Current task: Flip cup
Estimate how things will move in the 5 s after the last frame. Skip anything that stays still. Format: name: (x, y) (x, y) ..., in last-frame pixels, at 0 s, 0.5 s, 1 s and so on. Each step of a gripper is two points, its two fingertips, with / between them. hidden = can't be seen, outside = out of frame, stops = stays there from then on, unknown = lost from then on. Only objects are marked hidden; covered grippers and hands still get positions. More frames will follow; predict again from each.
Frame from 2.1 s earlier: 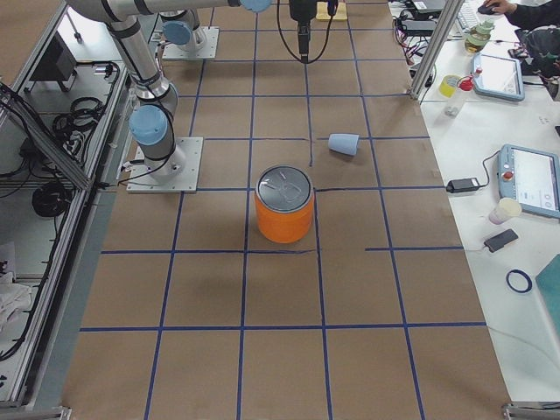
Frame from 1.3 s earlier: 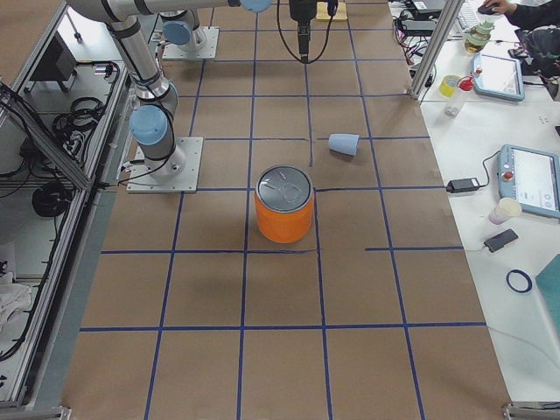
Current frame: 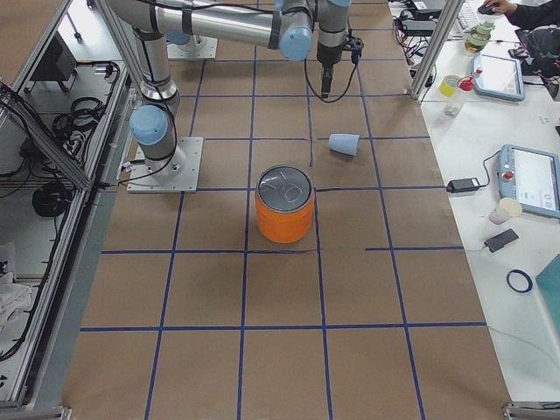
light blue cup: (344, 144) (344, 144) (344, 144) (344, 144) (338, 126) (332, 106) (326, 87) (322, 81) (318, 74) (316, 75) (315, 79)
robot's right gripper: (327, 82)/(325, 100) (343, 119)/(339, 136) (347, 131)/(343, 148) (347, 137)/(343, 152) (347, 134)/(342, 148) (338, 109)/(341, 124) (321, 82)/(330, 93) (315, 76)/(330, 82) (311, 75)/(328, 75) (307, 77)/(324, 74) (307, 82)/(322, 80)

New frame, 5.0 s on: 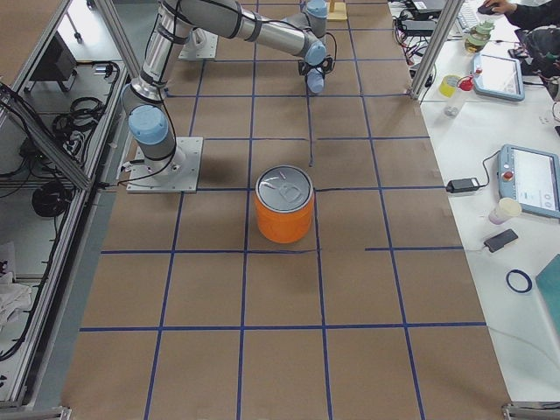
robot's left gripper: outside outside outside outside outside (314, 21)/(315, 18) (312, 42)/(313, 36) (311, 54)/(313, 47) (312, 62)/(315, 55) (311, 70)/(317, 64) (311, 73)/(317, 68)
robot's right gripper: (307, 82)/(322, 80) (305, 79)/(324, 76) (312, 68)/(335, 68) (313, 64)/(338, 69) (303, 49)/(316, 64) (307, 40)/(310, 58) (308, 39)/(310, 57) (304, 37)/(306, 54) (291, 27)/(292, 43) (292, 26)/(294, 42) (295, 32)/(297, 49)

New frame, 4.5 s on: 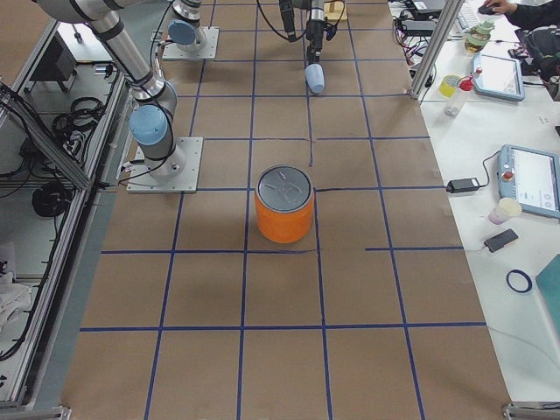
light blue cup: (315, 79) (315, 79) (315, 78) (317, 75) (324, 60) (327, 50) (325, 45) (324, 39) (328, 38) stops
robot's left gripper: (311, 70)/(317, 64) (311, 73)/(317, 68) (314, 73)/(316, 71) (317, 69)/(318, 69) (328, 53)/(329, 53) (330, 42)/(330, 42) (325, 34)/(326, 34) (323, 40)/(323, 41) (324, 40)/(324, 41) (330, 36)/(329, 37) (330, 37)/(329, 38)
robot's right gripper: (292, 25)/(293, 42) (295, 32)/(297, 49) (292, 31)/(294, 47) (291, 34)/(293, 51) (288, 32)/(290, 49) (286, 34)/(288, 51) (284, 31)/(285, 48) (282, 37)/(284, 54) (308, 42)/(311, 59) (312, 47)/(314, 64) (313, 45)/(315, 62)

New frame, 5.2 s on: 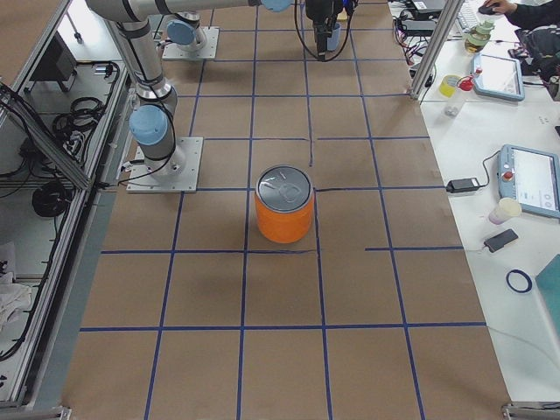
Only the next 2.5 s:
robot's left gripper: (329, 38)/(329, 39) (328, 39)/(326, 44) (329, 26)/(324, 36) outside/(312, 2) outside outside

